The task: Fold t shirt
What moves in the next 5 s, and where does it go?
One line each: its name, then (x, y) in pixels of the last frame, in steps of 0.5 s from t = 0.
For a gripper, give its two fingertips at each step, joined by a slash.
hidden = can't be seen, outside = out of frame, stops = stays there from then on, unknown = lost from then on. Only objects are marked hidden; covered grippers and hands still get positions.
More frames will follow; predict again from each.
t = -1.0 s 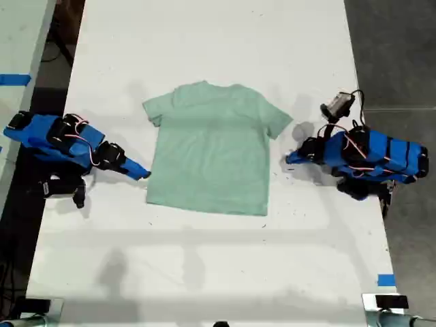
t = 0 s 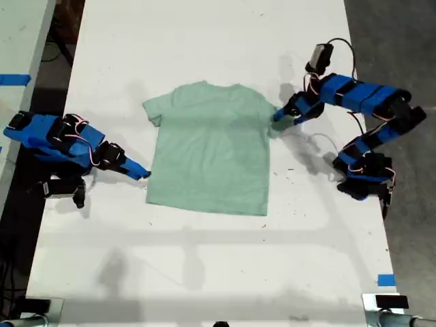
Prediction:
robot's right gripper: (293, 117)/(307, 121) (274, 98)/(275, 98) (237, 123)/(249, 122) (288, 117)/(289, 117) (293, 151)/(294, 151) (293, 153)/(293, 153) (293, 160)/(294, 160) (293, 160)/(294, 160) (294, 158)/(295, 158) stops

